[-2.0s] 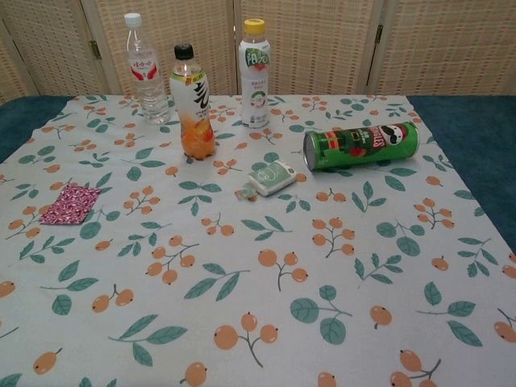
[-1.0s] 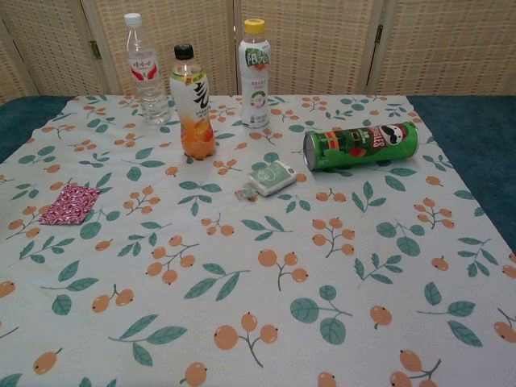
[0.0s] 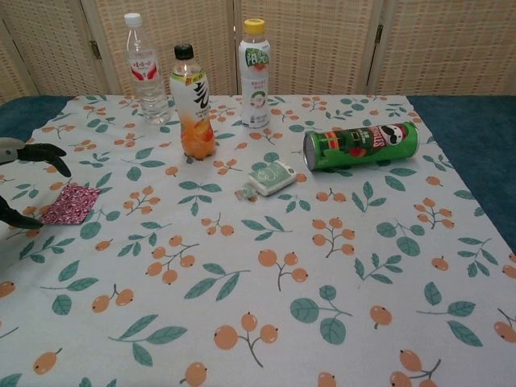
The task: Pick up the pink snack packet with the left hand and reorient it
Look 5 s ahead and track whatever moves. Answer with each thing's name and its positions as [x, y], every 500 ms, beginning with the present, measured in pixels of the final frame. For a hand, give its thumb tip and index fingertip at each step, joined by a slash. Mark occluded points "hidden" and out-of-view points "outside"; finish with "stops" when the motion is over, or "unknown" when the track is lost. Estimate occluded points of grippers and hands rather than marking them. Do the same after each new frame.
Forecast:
pink patterned packet: [69, 204] [69, 204] [69, 205] [58, 212] [32, 239] [24, 249] [23, 250] [13, 257] [14, 255] [14, 256] [10, 260]
pink patterned packet: [70, 205] [70, 205] [70, 205] [64, 209] [53, 220] [51, 221] [50, 223] [39, 235] [36, 239] [33, 245] [25, 244]
left robot hand: [41, 225]/[69, 176] [67, 219]/[74, 186] [74, 219]/[77, 190] [63, 237]/[67, 204] [39, 263]/[49, 225] [44, 258]/[52, 220] [52, 258]/[57, 220] [28, 283]/[38, 241] [33, 277]/[41, 231] [50, 288]/[61, 239] [40, 293]/[51, 247]

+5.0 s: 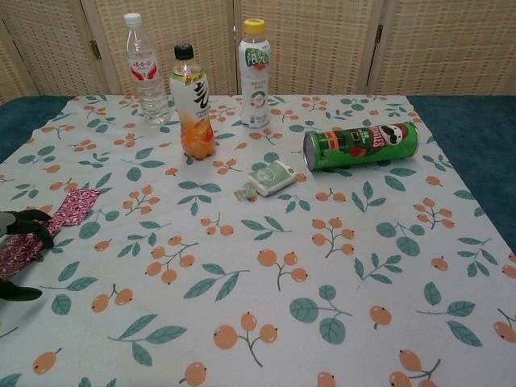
pink patterned packet: [10, 260] [2, 262] [2, 263] [8, 268] [15, 271] [18, 272] [19, 272] [35, 269] stops
pink patterned packet: [25, 244] [1, 241] stops
left robot hand: [40, 293]/[51, 247] [10, 279]/[14, 240] [0, 282]/[8, 239] [0, 298]/[6, 256] [17, 310]/[27, 261] [19, 299]/[31, 248] [1, 313]/[10, 266] [21, 309]/[32, 258] [13, 261]/[44, 201] [59, 223]/[83, 174] [69, 231]/[95, 183]

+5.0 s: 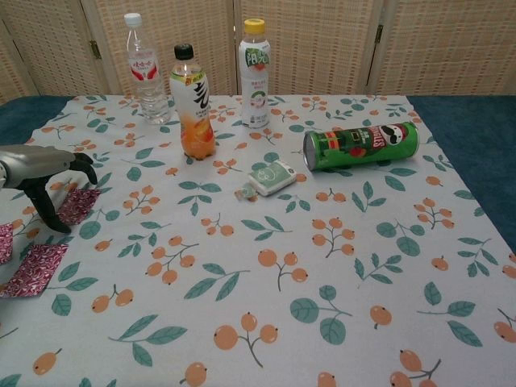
pink patterned packet: [74, 206] [74, 206] [75, 207] [66, 211] [41, 219] [30, 251] [37, 261] [36, 265] [31, 267] stops
left robot hand: [69, 231]/[95, 183] [63, 229]/[89, 185] [62, 229]/[85, 188] [52, 232]/[73, 192] [22, 243]/[42, 199] [8, 278]/[32, 228] [14, 289]/[40, 236] [13, 293]/[42, 239] [10, 295]/[41, 238] [8, 290]/[39, 228] [1, 273]/[25, 213]

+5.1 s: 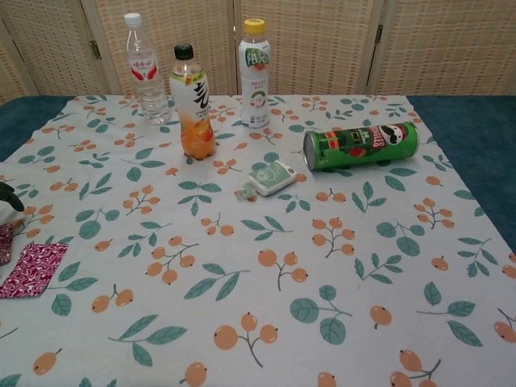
pink patterned packet: [1, 244] [1, 244] [1, 244] [1, 244] [1, 244] [0, 240] [10, 230] [28, 257] [26, 263] [28, 265] [26, 268]
left robot hand: [0, 270]/[22, 210] [0, 268]/[12, 215] [0, 266]/[1, 216] [0, 266]/[2, 223] [0, 265]/[0, 224] outside [2, 253]/[14, 208] [11, 284]/[41, 230] [8, 291]/[41, 236] [8, 293]/[44, 238] [9, 295]/[47, 239]

